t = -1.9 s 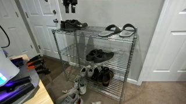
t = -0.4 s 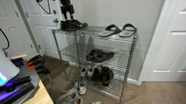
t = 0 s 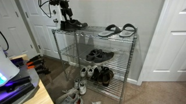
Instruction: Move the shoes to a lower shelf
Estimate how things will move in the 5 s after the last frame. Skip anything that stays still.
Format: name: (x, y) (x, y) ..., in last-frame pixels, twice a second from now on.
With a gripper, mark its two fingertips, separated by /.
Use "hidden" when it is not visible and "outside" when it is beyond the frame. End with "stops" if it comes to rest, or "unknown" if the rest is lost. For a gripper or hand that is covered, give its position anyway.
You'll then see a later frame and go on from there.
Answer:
pair of black Nike shoes: (73, 25) (73, 25) (73, 25) (73, 25) (73, 25) (74, 25) (77, 24) (81, 25) (84, 29) (83, 30) (80, 28)
gripper: (71, 21)/(67, 20) (69, 19)/(65, 18) (69, 21)/(65, 20) (71, 26)/(67, 25) (71, 26)/(69, 26) (71, 26)/(71, 26) (75, 24)/(74, 24) (79, 24)/(78, 24) (82, 30)/(81, 30) (84, 33)/(83, 32) (84, 33)/(83, 32)

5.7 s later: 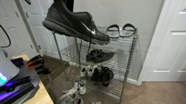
pair of black Nike shoes: (75, 25) (74, 32) (73, 38) (74, 41) (80, 51) (90, 58) (97, 57) (102, 57) (100, 58) (99, 58) (106, 55)
gripper: (69, 24)/(68, 24) (63, 31)/(62, 31) (67, 38)/(67, 37) (67, 39)/(67, 38) (76, 49)/(75, 49) (85, 57)/(84, 57) (94, 57)/(92, 56) (102, 58)/(100, 57) (100, 59)/(98, 59) (99, 59)/(97, 58) (108, 55)/(105, 55)

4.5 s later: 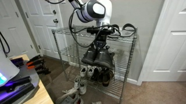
pair of black Nike shoes: (98, 59) (106, 55) (108, 55) (111, 60) (111, 61) (110, 53) (110, 52) (113, 50) (113, 52) (114, 52) (116, 54)
gray slide sandal: (113, 31) (114, 31) (114, 31) hidden hidden hidden hidden (111, 31) (109, 30) (109, 30) hidden
gripper: (99, 59)/(97, 59) (107, 55)/(105, 55) (109, 56)/(107, 56) (112, 61)/(110, 61) (111, 62)/(109, 61) (109, 52)/(108, 52) (110, 52)/(109, 52) (113, 50)/(111, 49) (113, 52)/(112, 51) stops

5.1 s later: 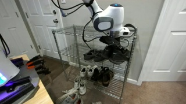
pair of black Nike shoes: (116, 54) (115, 59) (115, 62) (115, 62) (117, 59) (118, 56) (118, 58) (118, 59) stops
gripper: (115, 53)/(113, 53) (115, 58)/(114, 57) (116, 59)/(114, 58) (114, 62)/(113, 61) (117, 57)/(115, 56) (120, 56)/(118, 55) (118, 58)/(117, 57) (119, 59)/(116, 58) (122, 59)/(115, 56) (125, 57)/(116, 54) (123, 53)/(114, 49)

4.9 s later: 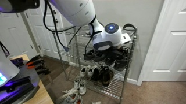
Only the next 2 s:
gripper: (124, 54)/(115, 50) (121, 52)/(111, 49) (117, 53)/(107, 49) (117, 49)/(106, 44) (113, 49)/(103, 44)

